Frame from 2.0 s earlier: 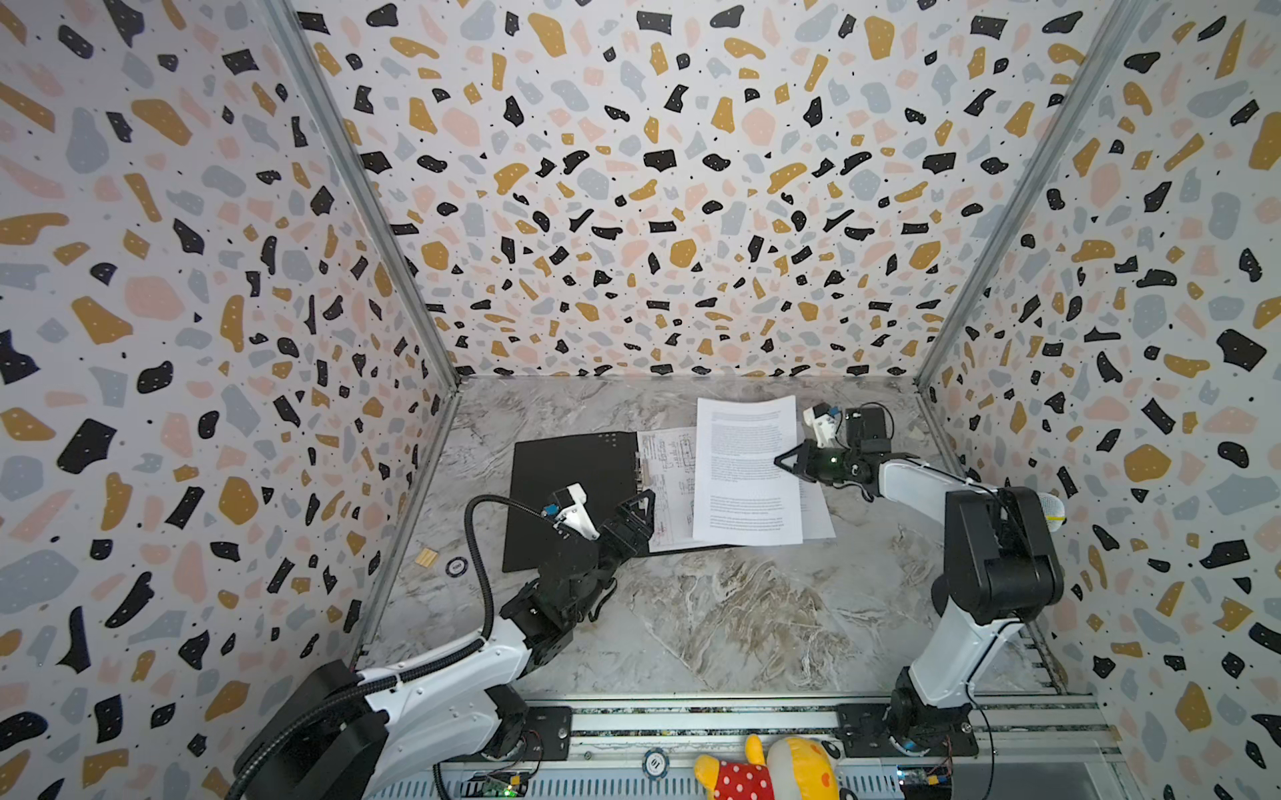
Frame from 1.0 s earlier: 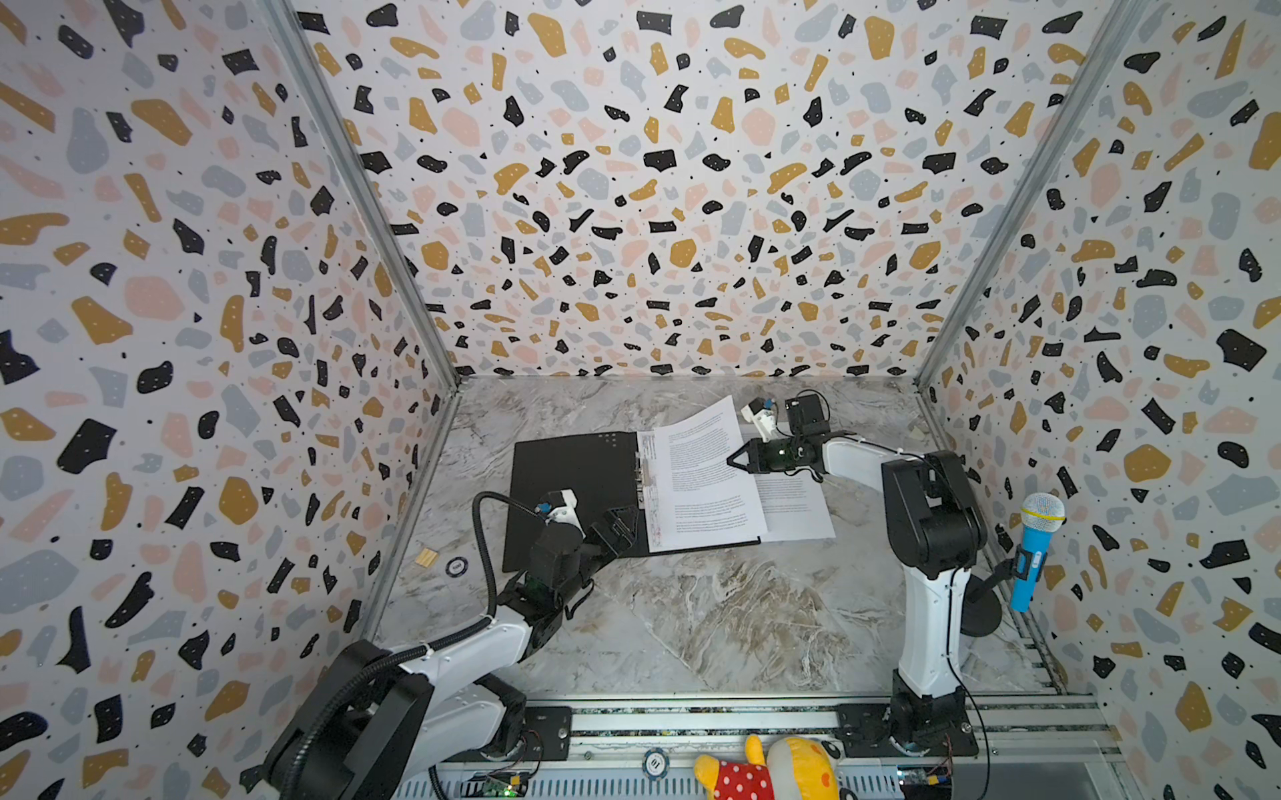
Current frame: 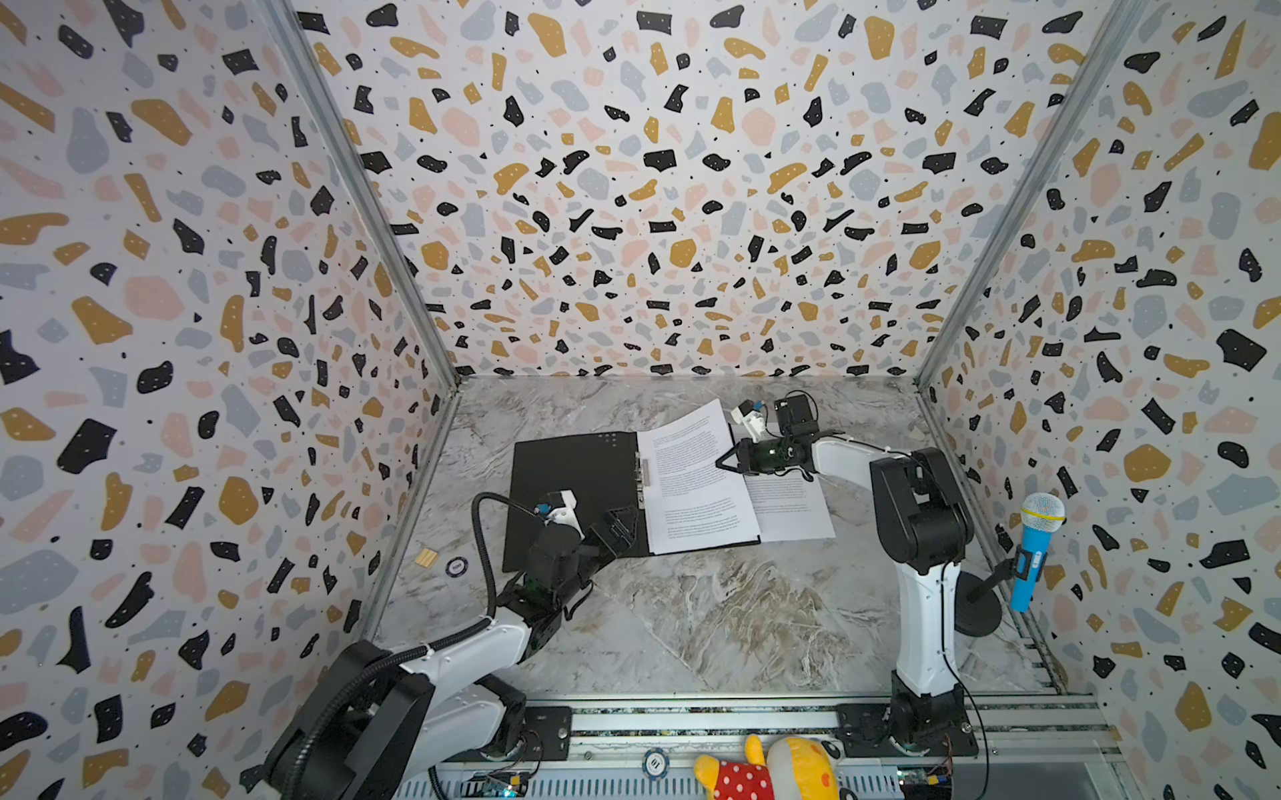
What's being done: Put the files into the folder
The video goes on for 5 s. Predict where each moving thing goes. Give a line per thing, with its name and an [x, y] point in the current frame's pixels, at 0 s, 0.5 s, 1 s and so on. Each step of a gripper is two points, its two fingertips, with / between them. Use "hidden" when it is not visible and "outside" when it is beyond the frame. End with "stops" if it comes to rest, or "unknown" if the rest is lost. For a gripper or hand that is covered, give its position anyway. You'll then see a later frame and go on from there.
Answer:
printed paper sheet: [781, 482] [781, 482] [781, 482] [781, 482] [781, 482] [781, 482] [781, 482] [781, 482] [783, 482] [791, 488] [813, 510]
robot's left gripper: [604, 533]/[633, 510] [603, 536]/[632, 513] [603, 536]/[632, 513] [603, 536]/[632, 513] [603, 536]/[632, 513] [603, 536]/[632, 513] [603, 537]/[632, 514] [605, 539]/[634, 516] [606, 539]/[635, 516] [607, 536]/[636, 513] [632, 513]/[664, 495]
robot's right gripper: [716, 463]/[717, 463] [716, 461]/[716, 461] [715, 460]/[715, 460] [714, 461]/[714, 461] [712, 461]/[717, 462] [712, 460]/[725, 463] [725, 455]/[746, 459] [748, 449]/[774, 453] [760, 457]/[787, 464] [785, 463]/[812, 474] [815, 491]/[842, 505]

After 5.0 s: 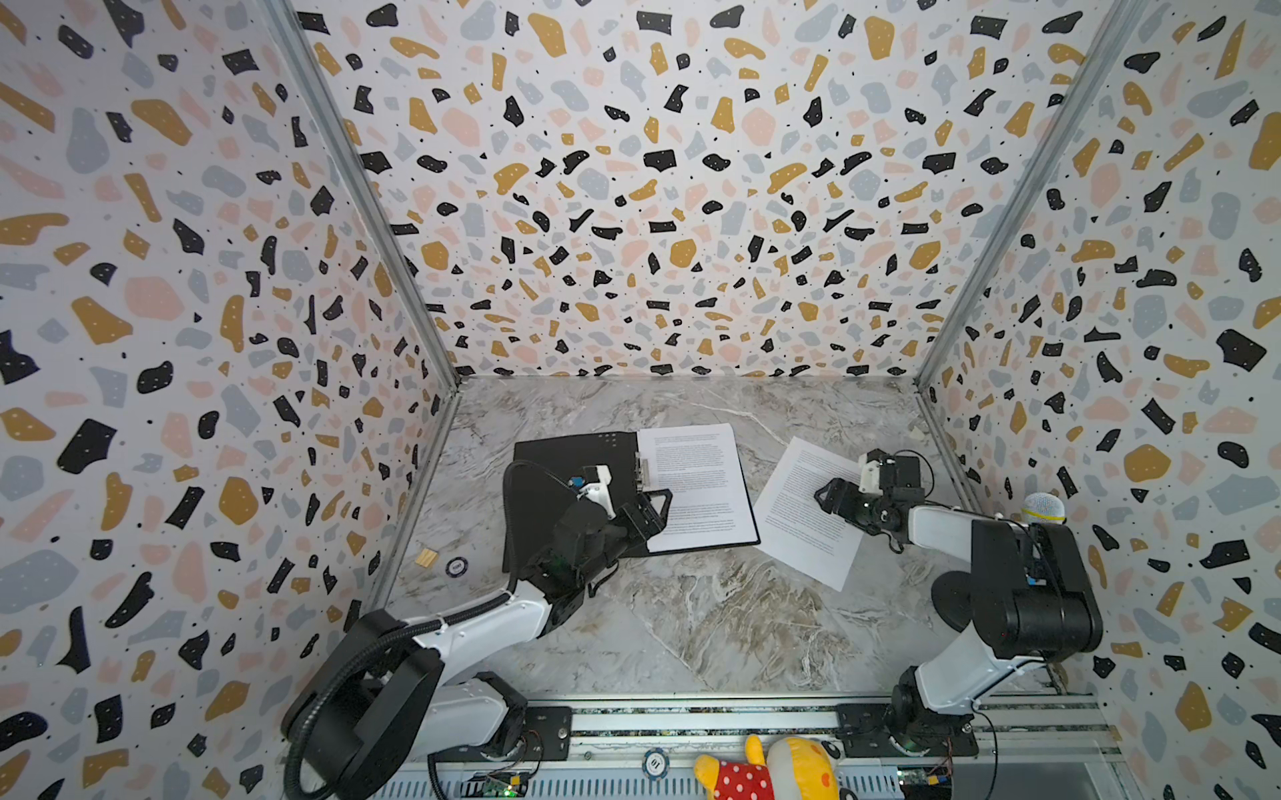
printed paper sheet: [815, 512] [832, 522] [837, 522] [839, 523] [842, 523] stops
robot's left gripper: [636, 511]/[668, 494] [739, 475]/[780, 476] [780, 487]/[822, 497] [783, 498]/[824, 512] [792, 506]/[832, 523] [803, 514]/[842, 528] [808, 523]/[845, 534] [806, 526]/[843, 535] [806, 540]/[840, 540] [812, 604]/[841, 593] [834, 607]/[851, 587]
robot's right gripper: [819, 492]/[846, 507] [838, 501]/[866, 519] [857, 500]/[892, 526] [867, 511]/[901, 540] [864, 511]/[895, 540] [858, 505]/[884, 533] [856, 510]/[872, 531] [865, 521]/[875, 538] stops

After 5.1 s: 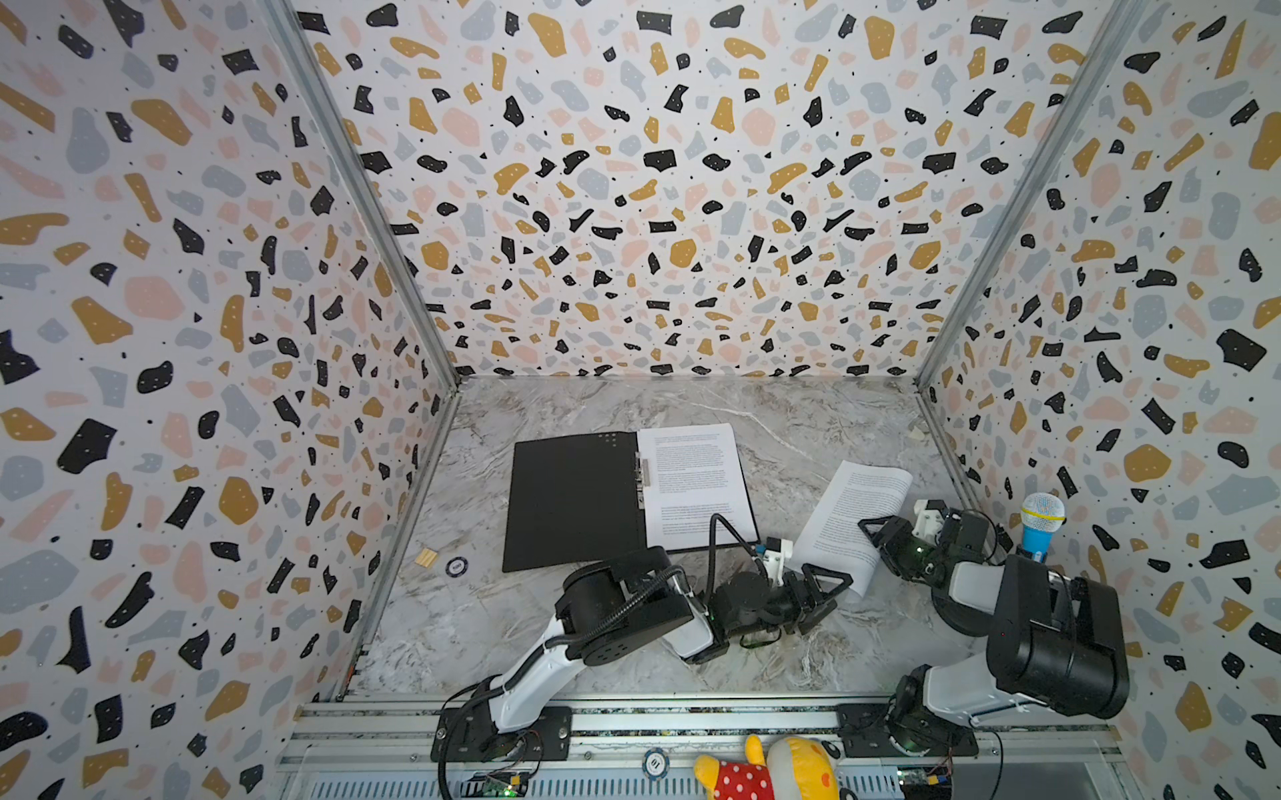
robot's left gripper: [838, 604]/[853, 582] [836, 601]/[847, 579] [841, 591]/[851, 571] [837, 585]/[844, 568] [838, 578]/[841, 569] [838, 573]/[839, 569] [837, 570]/[837, 569] [839, 558]/[839, 557] [830, 535]/[831, 534] [826, 552]/[827, 552] [824, 560]/[824, 559]

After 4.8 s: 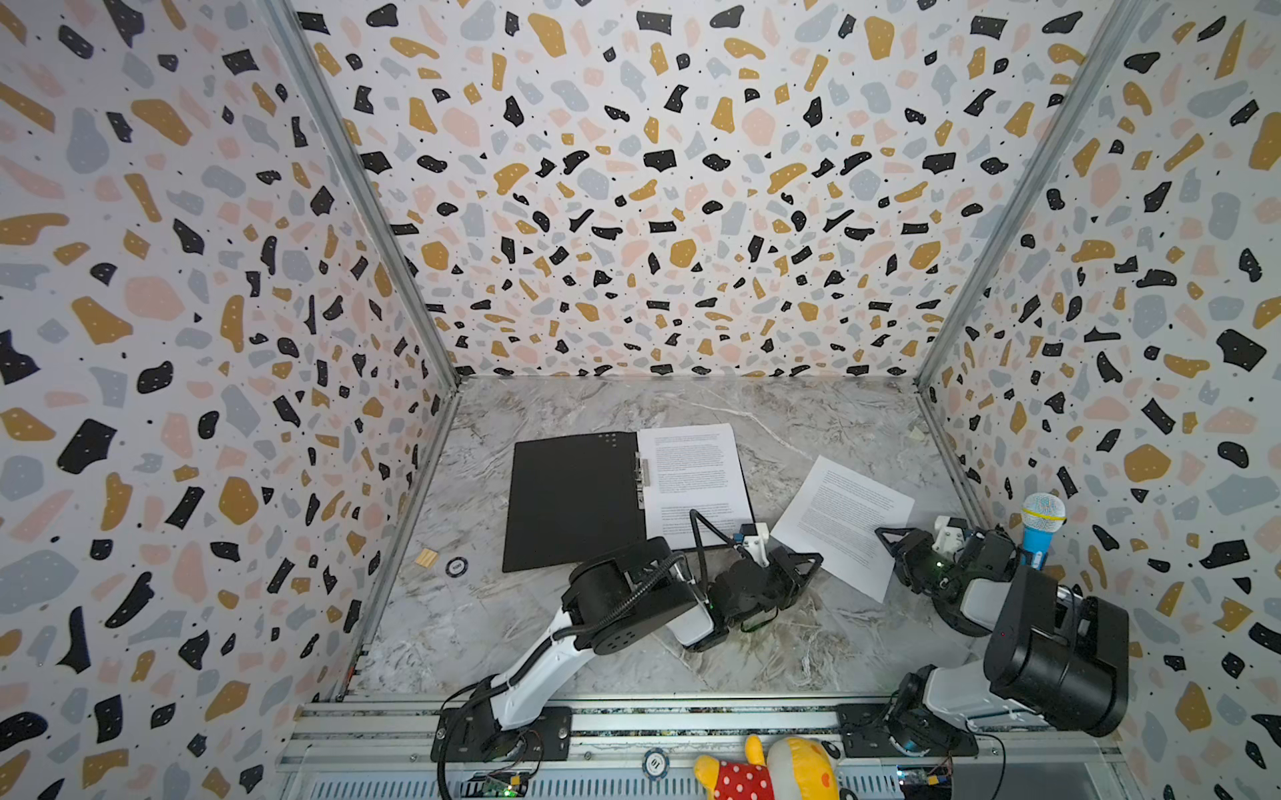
printed paper sheet: [843, 526] [846, 523] [842, 511] [839, 473] [814, 471] [782, 480] [751, 488] [743, 489] [731, 483] [713, 480] [704, 479]
robot's left gripper: [823, 559]/[824, 558] [824, 560]/[824, 559] [823, 565]/[830, 552] [822, 561]/[844, 542] [766, 540]/[797, 527] [714, 511]/[749, 505] [633, 508]/[671, 496] [586, 524]/[625, 505] stops
robot's right gripper: [882, 529]/[888, 545] [888, 530]/[888, 531] [880, 514]/[880, 514] [856, 450]/[856, 450] [749, 374]/[749, 374] [779, 419]/[779, 419] [771, 471]/[771, 471] [772, 472]/[773, 473] [751, 463]/[751, 463] [737, 462]/[738, 462] [729, 461]/[729, 462]

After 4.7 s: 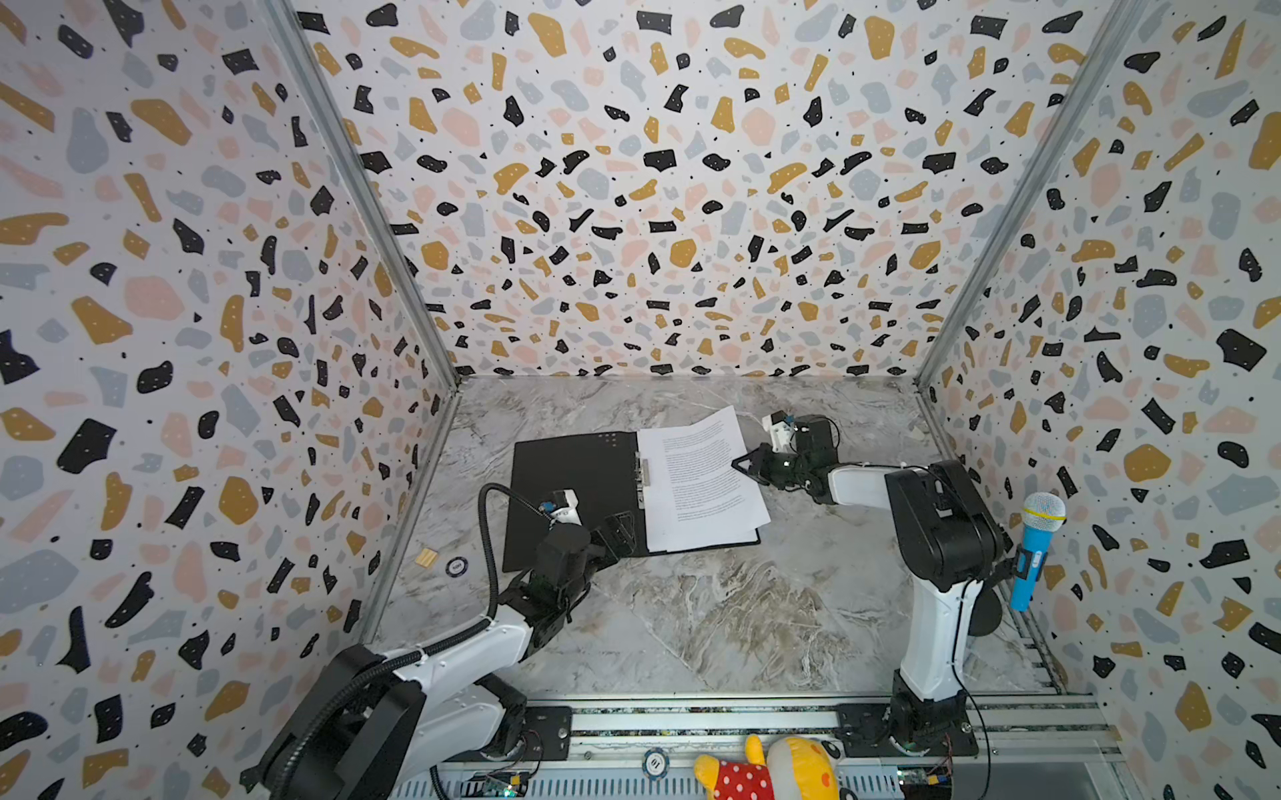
robot's left gripper: [590, 533]/[629, 515] [592, 531]/[630, 513] [593, 531]/[631, 513] [592, 533]/[630, 514] [592, 533]/[630, 514] [592, 533]/[630, 514] [594, 533]/[631, 514] [595, 533]/[632, 515] [596, 535]/[633, 517] [617, 501]/[654, 487] [631, 491]/[665, 477]
robot's right gripper: [733, 462]/[734, 462] [726, 462]/[727, 462] [723, 460]/[723, 460] [720, 462]/[720, 462] [720, 462]/[720, 462] [721, 465]/[721, 465] [722, 467]/[723, 467] [719, 464]/[733, 474] [738, 455]/[760, 467] [753, 475]/[776, 486] [762, 478]/[784, 489]

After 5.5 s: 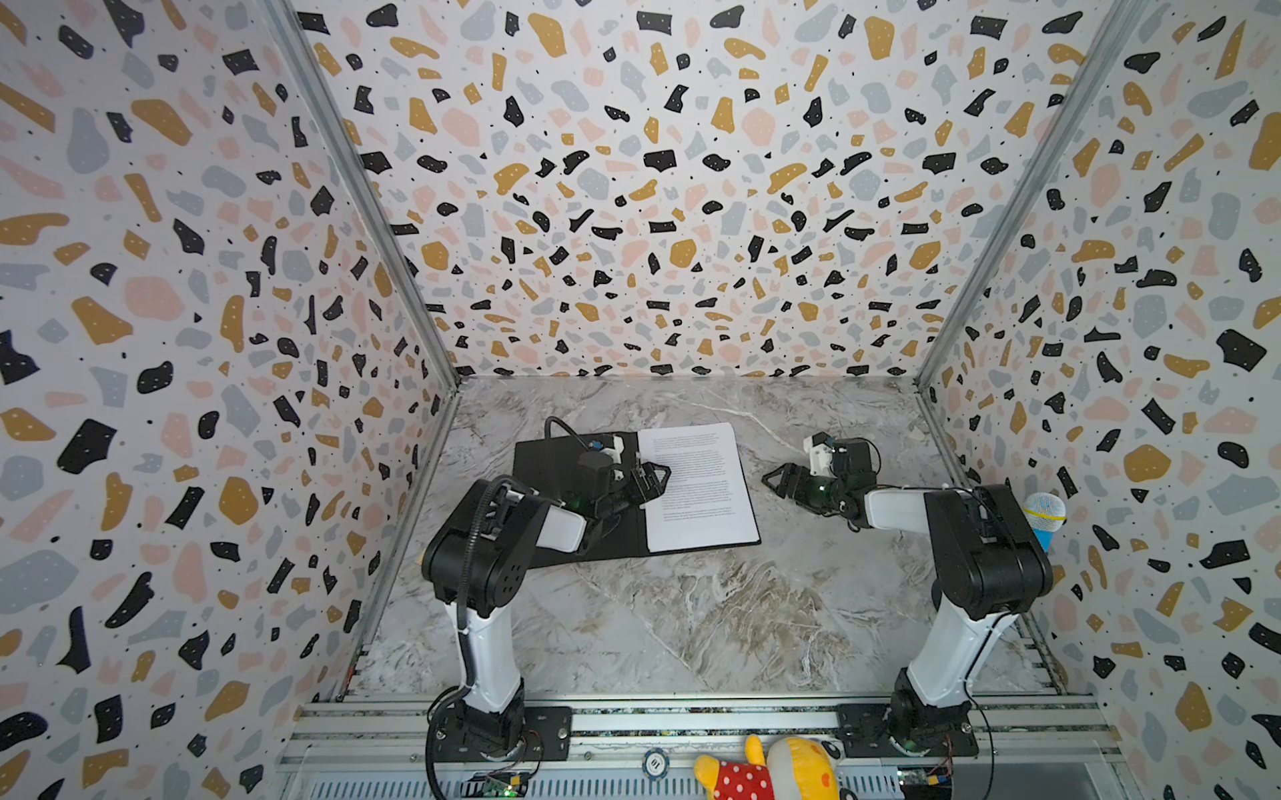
printed paper sheet: [696, 486] [707, 486] [715, 486] [719, 488] [726, 493] [753, 512] [758, 521] stops
black folder: [631, 494] [640, 494] [650, 494] [654, 495] [660, 498] [683, 516] stops
robot's left gripper: [639, 485]/[671, 472] [649, 483]/[678, 469] [655, 489]/[685, 475] [657, 489]/[688, 475] [668, 491]/[697, 477] [693, 510]/[721, 494] [695, 513]/[723, 493] [689, 466]/[721, 454] [693, 485]/[725, 473] stops
robot's right gripper: [765, 477]/[787, 488] [773, 480]/[795, 492] [786, 483]/[807, 496] [787, 483]/[808, 496] [789, 484]/[809, 497] [799, 488]/[819, 503] [804, 491]/[824, 506] [802, 494]/[820, 508] stops

